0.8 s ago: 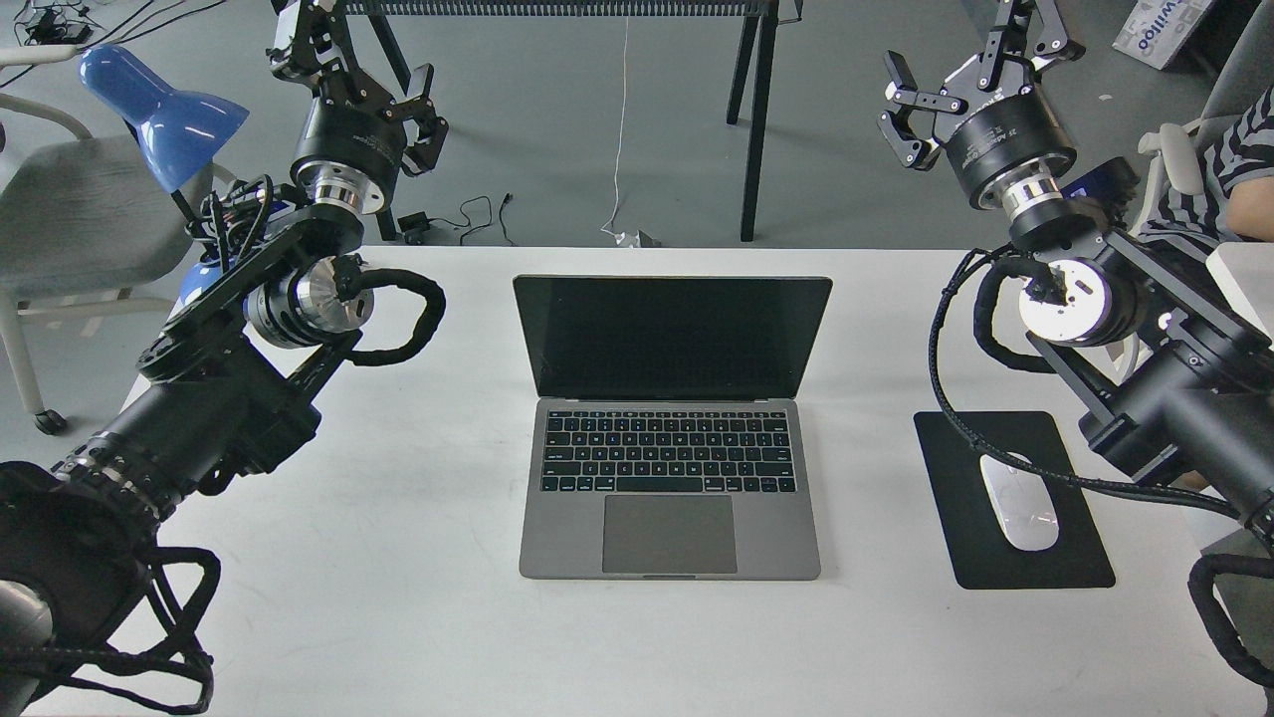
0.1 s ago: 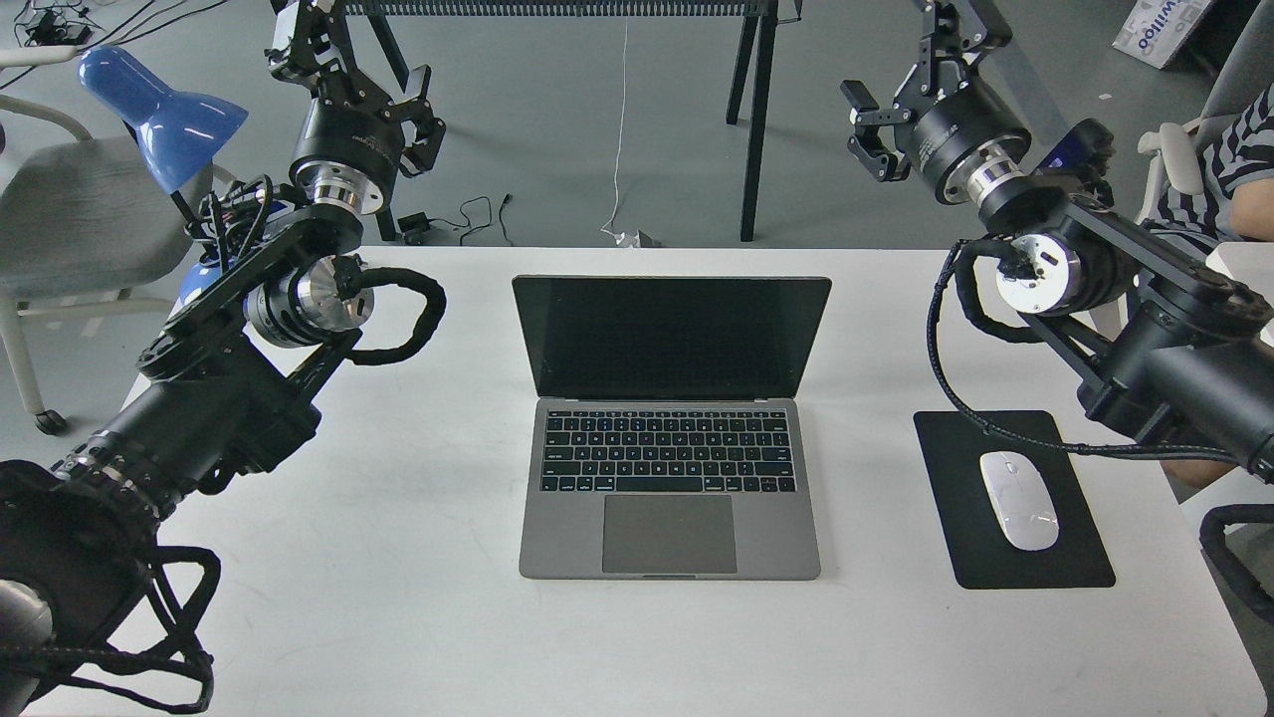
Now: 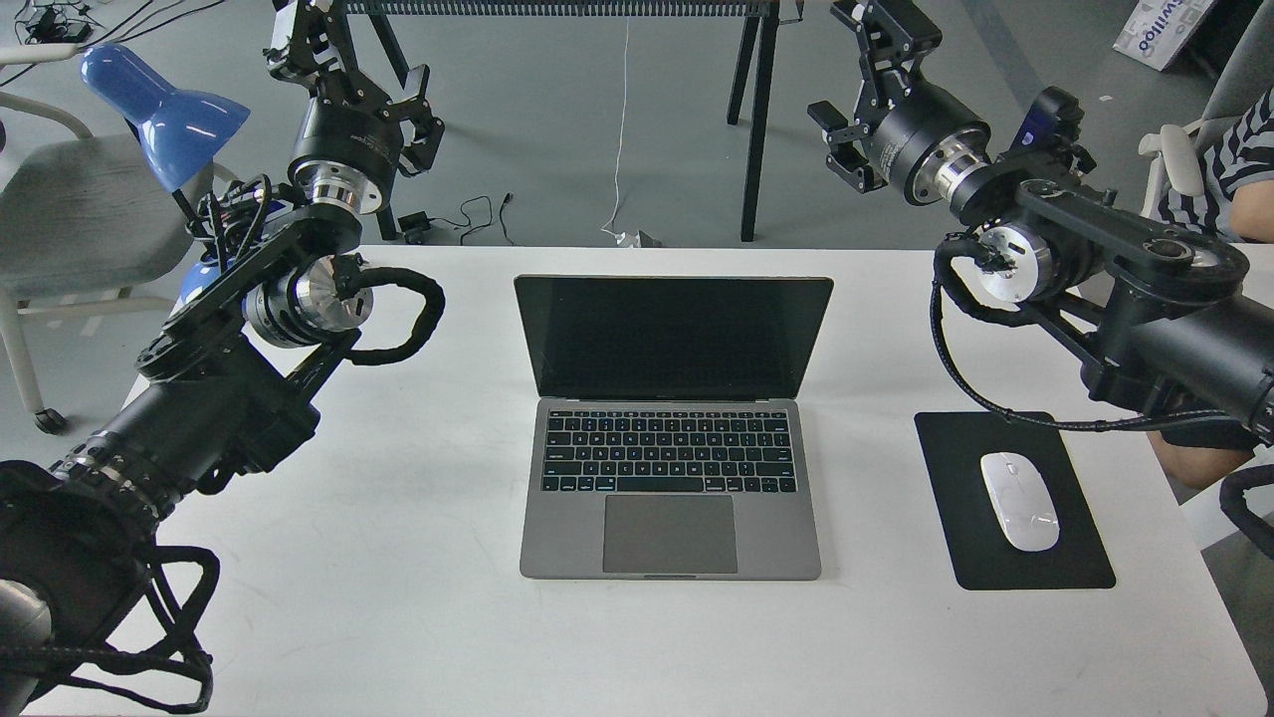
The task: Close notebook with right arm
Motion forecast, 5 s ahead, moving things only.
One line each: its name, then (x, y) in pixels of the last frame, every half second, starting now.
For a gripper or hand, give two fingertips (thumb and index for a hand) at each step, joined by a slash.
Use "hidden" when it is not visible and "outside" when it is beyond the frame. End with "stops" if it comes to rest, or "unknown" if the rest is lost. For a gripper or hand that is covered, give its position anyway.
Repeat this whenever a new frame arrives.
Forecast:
grey laptop: (671, 426) (671, 426) (671, 426) (671, 429) (671, 443) (671, 467) (670, 486) stops
right robot hand: (814, 108)/(838, 8) (771, 146)/(749, 74) (727, 196)/(681, 140) (697, 238)/(646, 187) (697, 276)/(647, 223) (702, 342)/(653, 288) (699, 426)/(654, 371) (710, 480)/(666, 425) (727, 505)/(683, 447) (728, 414)/(696, 347) (762, 238)/(765, 161)
robot's right gripper: (818, 2)/(796, 96) (720, 61)/(747, 133) (667, 142)/(714, 191) (628, 181)/(675, 228) (633, 219)/(679, 268) (645, 275)/(688, 326) (641, 370)/(682, 421) (654, 421)/(693, 473) (677, 446)/(715, 497) (656, 419)/(691, 474) (719, 141)/(725, 222)

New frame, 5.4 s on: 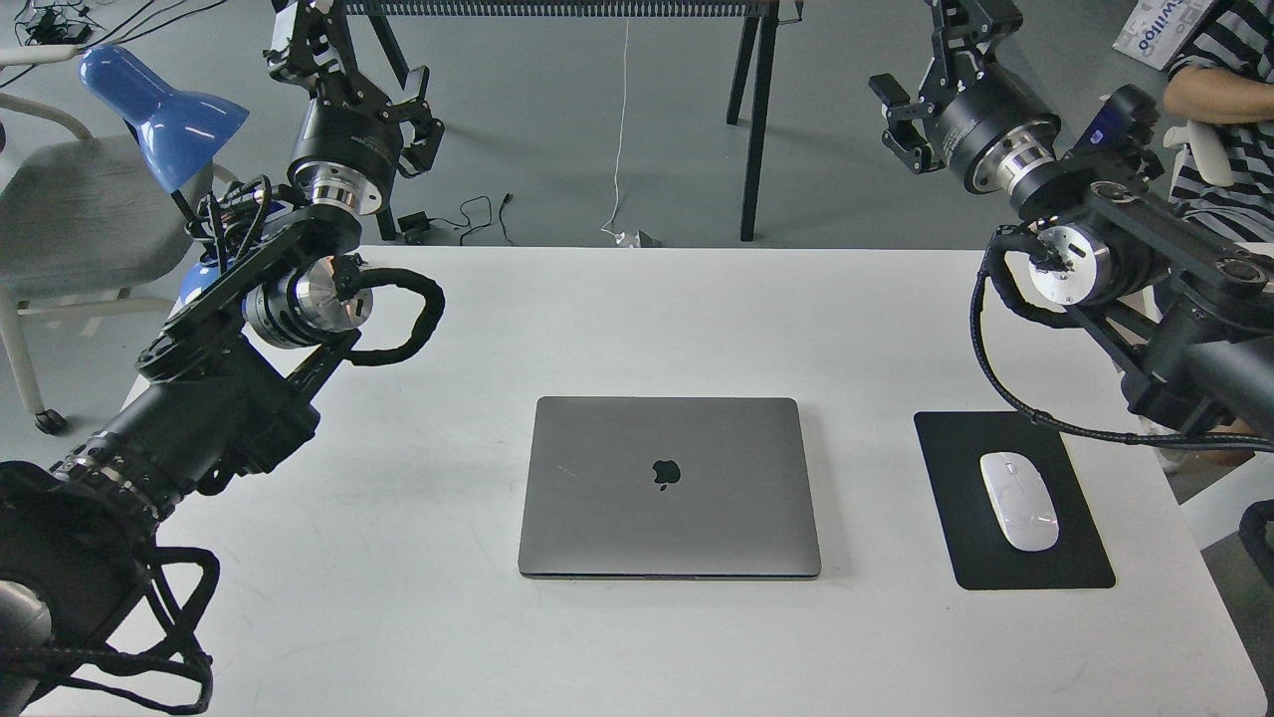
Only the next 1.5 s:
right robot hand: (876, 80)/(936, 2) (870, 86)/(928, 2) (896, 71)/(985, 3) (883, 78)/(974, 4)
robot's right gripper: outside/(853, 69) outside/(851, 71) outside/(885, 67) outside/(864, 71)

